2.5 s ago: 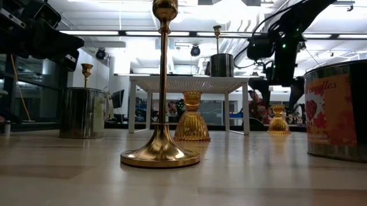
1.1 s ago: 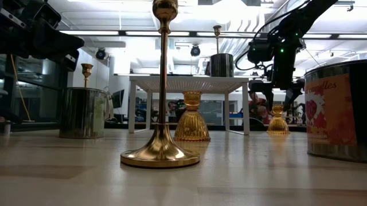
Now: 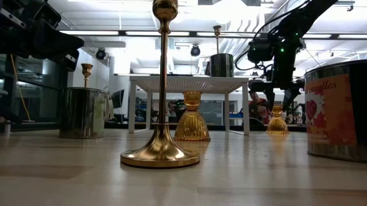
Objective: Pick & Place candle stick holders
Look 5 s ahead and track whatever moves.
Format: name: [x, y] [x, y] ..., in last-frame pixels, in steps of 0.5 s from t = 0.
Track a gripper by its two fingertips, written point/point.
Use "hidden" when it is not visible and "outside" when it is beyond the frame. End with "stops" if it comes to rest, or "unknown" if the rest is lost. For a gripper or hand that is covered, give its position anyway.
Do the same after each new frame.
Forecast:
amber glass candle holder: [278, 120] [277, 116] [277, 110] [274, 88] [272, 67] [260, 49] [232, 42] [209, 46] [201, 51] [203, 56] [205, 61]
robot's right gripper: [272, 112]/[282, 112] [272, 110]/[282, 111] [272, 103]/[282, 104] [272, 92]/[281, 94] [271, 61]/[280, 63] [260, 34]/[266, 39] [229, 30]/[237, 35] [205, 32]/[213, 37] [201, 39]/[208, 42] [202, 46]/[209, 49] [202, 51]/[210, 53]

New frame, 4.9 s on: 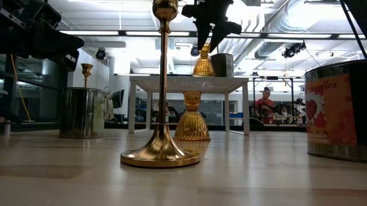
robot's right gripper: [202, 50]/[209, 53] [203, 53]/[211, 55] [201, 56]/[210, 58] [201, 56]/[210, 58] [200, 56]/[210, 58] [197, 56]/[211, 59] [197, 52]/[212, 56] [199, 41]/[214, 46] [220, 26]/[234, 32] [232, 12]/[247, 21] outside

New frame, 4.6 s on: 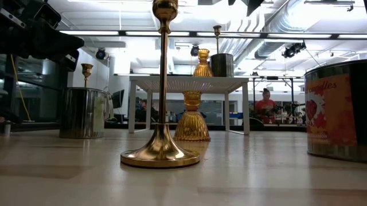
robot's right gripper: [233, 7]/[248, 17] outside outside outside/[226, 15] outside/[224, 22] [193, 11]/[193, 47] [156, 6]/[167, 39] [150, 3]/[162, 33] [152, 6]/[161, 31] outside/[157, 25] outside/[155, 22]

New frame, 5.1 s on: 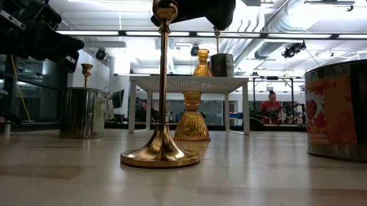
tall brass candlestick: [162, 84] [158, 77] [146, 44] [152, 17] [153, 14] [154, 12] [153, 6] [155, 14] [159, 18] stops
robot's left gripper: [81, 45]/[81, 45] [81, 45]/[81, 45] [81, 45]/[81, 45] [81, 45]/[81, 45] [86, 28]/[86, 28] [84, 13]/[84, 12] outside outside [166, 0]/outside outside outside
robot's right gripper: outside/[154, 21] [146, 1]/[153, 18] outside outside outside outside outside outside outside outside outside

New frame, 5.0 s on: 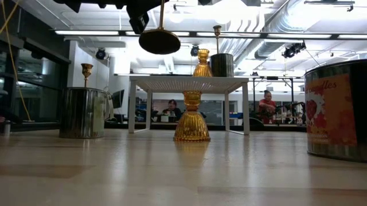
tall brass candlestick: [161, 16] [159, 16] [159, 17] [159, 19] [159, 21] [162, 23] [166, 17] [170, 27] [175, 38] [180, 47] [186, 54]
robot's left gripper: outside outside outside outside outside [171, 2]/outside outside [168, 22]/[169, 21] [172, 41]/[172, 40] [182, 41]/[182, 40] [189, 46]/[189, 45]
robot's right gripper: outside outside outside outside outside outside outside outside/[248, 8] stops

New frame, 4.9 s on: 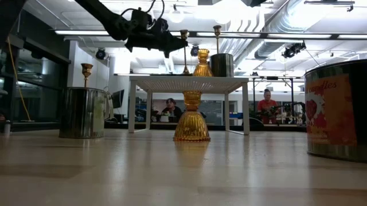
tall brass candlestick: [185, 54] [192, 56] [194, 66] [197, 64] [198, 68] stops
robot's left gripper: [187, 44]/[187, 43] [194, 46]/[194, 45] [196, 55]/[196, 55] [200, 55]/[200, 54] [201, 60]/[201, 59] stops

